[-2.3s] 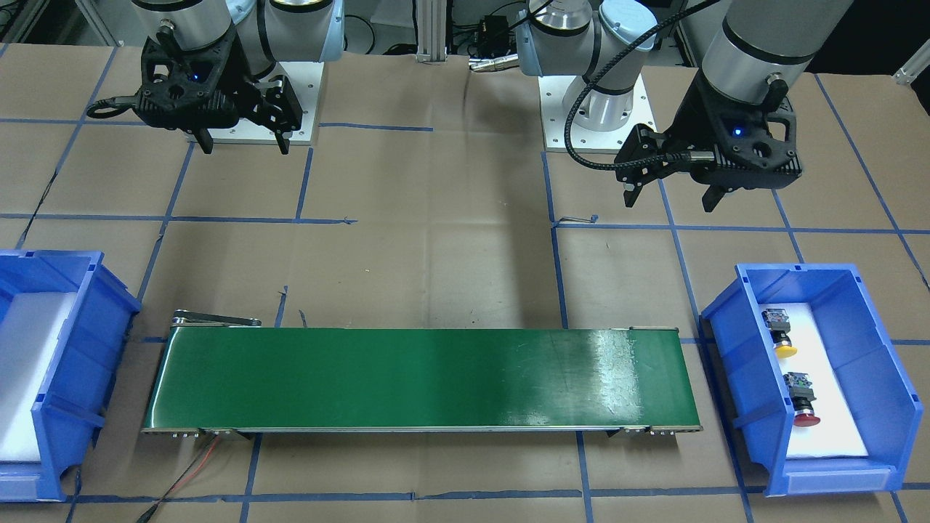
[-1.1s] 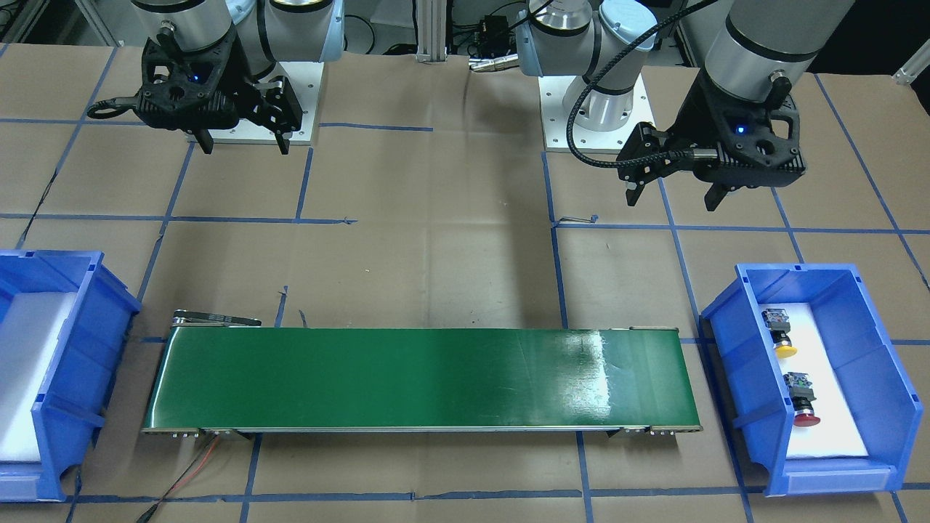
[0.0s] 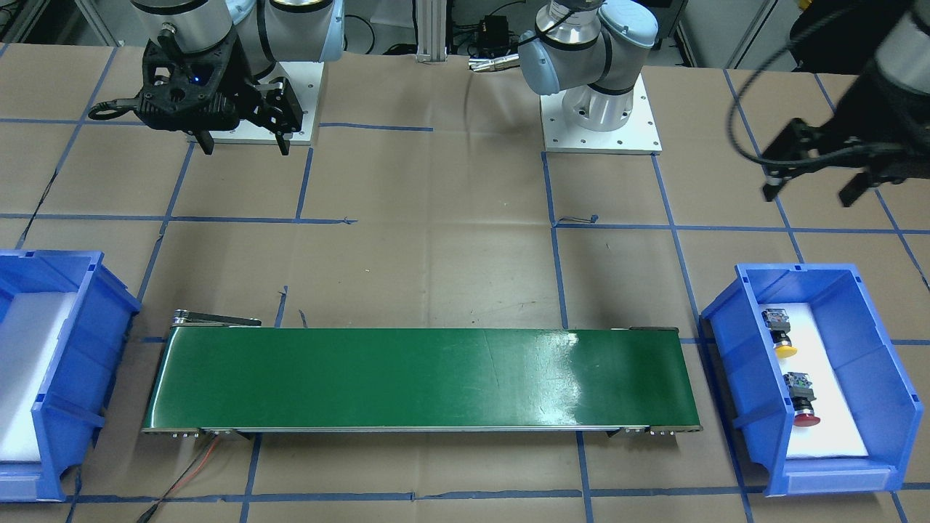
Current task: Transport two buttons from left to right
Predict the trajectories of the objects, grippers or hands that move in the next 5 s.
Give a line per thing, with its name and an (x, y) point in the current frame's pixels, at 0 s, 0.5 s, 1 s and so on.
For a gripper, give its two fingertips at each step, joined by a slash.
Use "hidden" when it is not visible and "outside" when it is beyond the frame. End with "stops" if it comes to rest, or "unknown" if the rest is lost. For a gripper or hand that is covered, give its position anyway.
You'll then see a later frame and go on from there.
yellow push button: (779, 331) (779, 331) (779, 331) (779, 331) (779, 331) (779, 331) (780, 331) (803, 330) (830, 329) (812, 333) (766, 343)
robot's left gripper: (836, 202)/(766, 198) (908, 206)/(848, 204) (889, 247)/(837, 248) (855, 296)/(803, 298) (834, 318)/(783, 317) (805, 326)/(757, 323) (796, 327)/(752, 325) (793, 332)/(772, 331) (856, 317)/(833, 316) (873, 305)/(848, 305) (763, 336)/(737, 336)

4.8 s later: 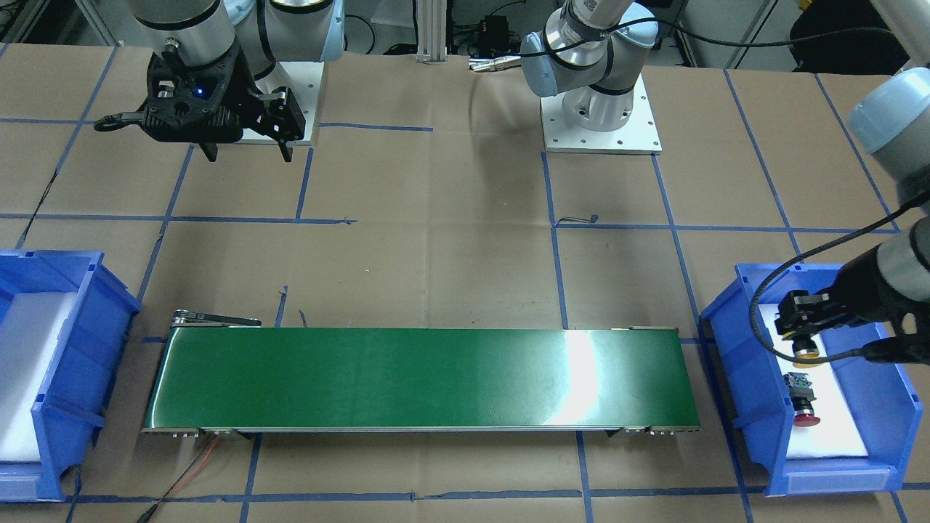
yellow push button: (801, 336) (694, 359) (616, 376) (605, 378) (593, 378) (580, 378) (566, 378) (551, 378) (536, 378) (520, 378) (505, 378)
robot's left gripper: (804, 328)/(779, 328) (687, 349)/(661, 348) (623, 372)/(598, 372) (619, 370)/(594, 370) (642, 357)/(587, 357) (674, 316)/(609, 316) (729, 311)/(664, 312) (797, 312)/(734, 311) (866, 306)/(805, 301) (873, 337)/(815, 333) (860, 366)/(805, 364)

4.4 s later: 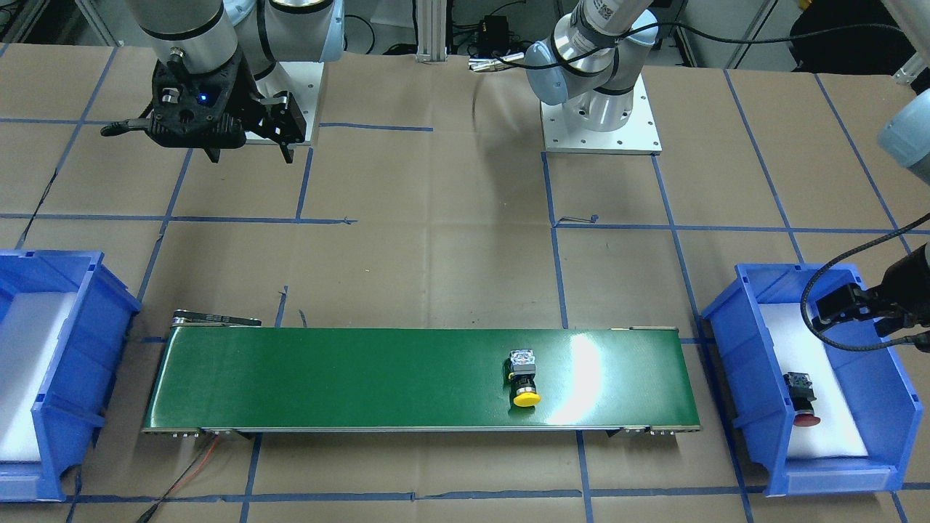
yellow push button: (523, 378) (508, 378) (492, 378) (477, 378) (462, 378) (447, 378) (431, 378) (416, 378) (399, 378) (384, 378) (368, 378)
red push button: (801, 398) (801, 398) (801, 398) (801, 398) (802, 398) (805, 396) (820, 380) (843, 316) (808, 301) (724, 315) (659, 335)
robot's left gripper: (875, 329)/(817, 325) (863, 361)/(807, 358) (838, 386)/(784, 382) (830, 392)/(776, 388) (826, 396)/(780, 393) (811, 399)/(787, 397) (828, 383)/(804, 381) (854, 312)/(827, 311) (831, 296)/(805, 296) (738, 311)/(712, 315) (667, 324)/(641, 326)

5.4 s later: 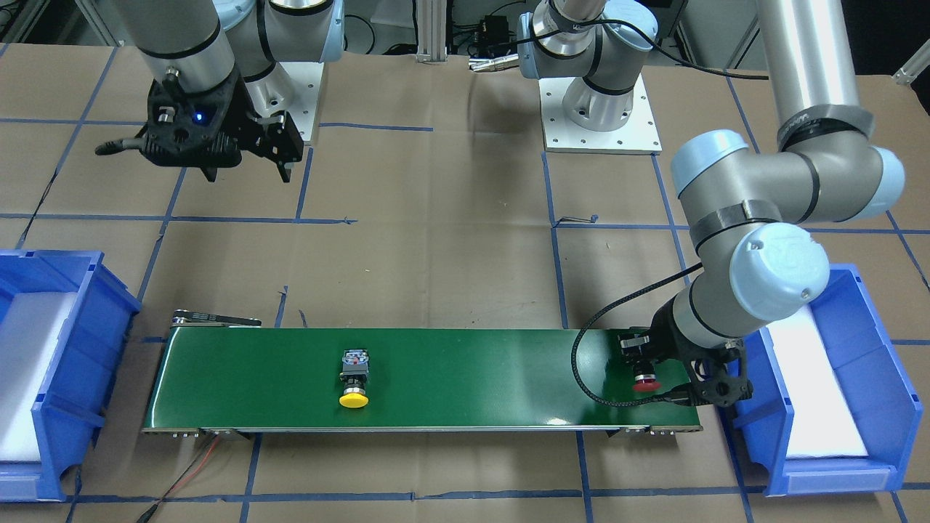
yellow push button: (355, 378) (340, 378) (325, 378) (310, 378) (296, 378) (282, 378) (203, 361) (114, 343) (25, 324) (11, 326) (23, 333)
red push button: (639, 363) (629, 369) (618, 375) (604, 375) (589, 375) (576, 375) (562, 375) (549, 375) (535, 375) (522, 375) (508, 375)
robot's left gripper: (653, 354)/(628, 357) (648, 368)/(622, 371) (684, 349)/(626, 356) (690, 278)/(626, 282) (673, 213)/(607, 213) (670, 196)/(604, 194) stops
robot's right gripper: (286, 178)/(219, 176) (278, 230)/(207, 229) (278, 308)/(206, 307) (296, 362)/(227, 362) (307, 376)/(242, 376) (313, 382)/(252, 382) (299, 382)/(260, 382) (247, 368)/(219, 367) (65, 336)/(31, 335) outside (19, 330)/outside

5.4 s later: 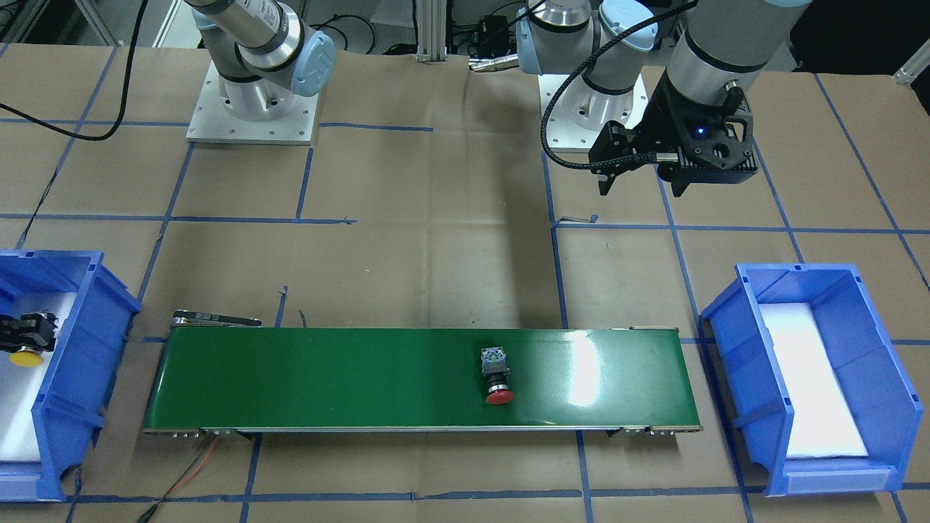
red push button: (497, 375) (484, 375) (470, 375) (457, 375) (443, 375) (429, 375) (414, 375) (399, 376) (384, 376) (370, 376) (355, 376)
robot's right gripper: (47, 345)/(21, 348) (56, 340)/(30, 342) (59, 332)/(33, 335) (60, 331)/outside (6, 323)/outside (2, 304)/outside (104, 300)/(18, 298) (221, 285)/(137, 284) (261, 284)/(181, 285) (275, 310)/(200, 310) (299, 339)/(230, 340)

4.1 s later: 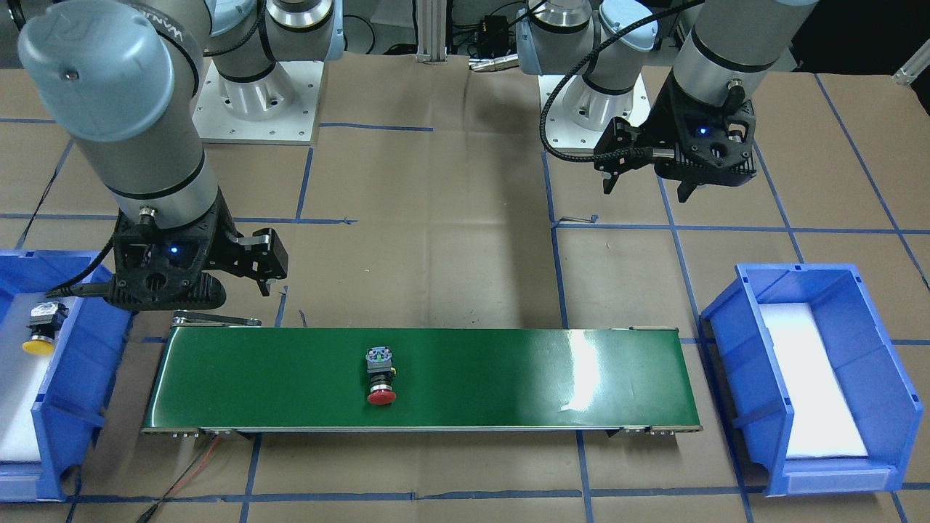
red push button: (381, 376) (366, 376) (351, 376) (335, 376) (320, 376) (307, 376) (293, 376) (229, 375) (126, 371) (4, 366) hidden
robot's right gripper: (264, 288)/(185, 289) (278, 319)/(205, 319) (304, 342)/(236, 344) (312, 349)/(246, 351) (328, 358)/(266, 360) (332, 363)/(272, 365) (325, 363)/(270, 365) (284, 350)/(258, 350) (158, 346)/(128, 344) (38, 341)/(8, 341) (10, 355)/outside

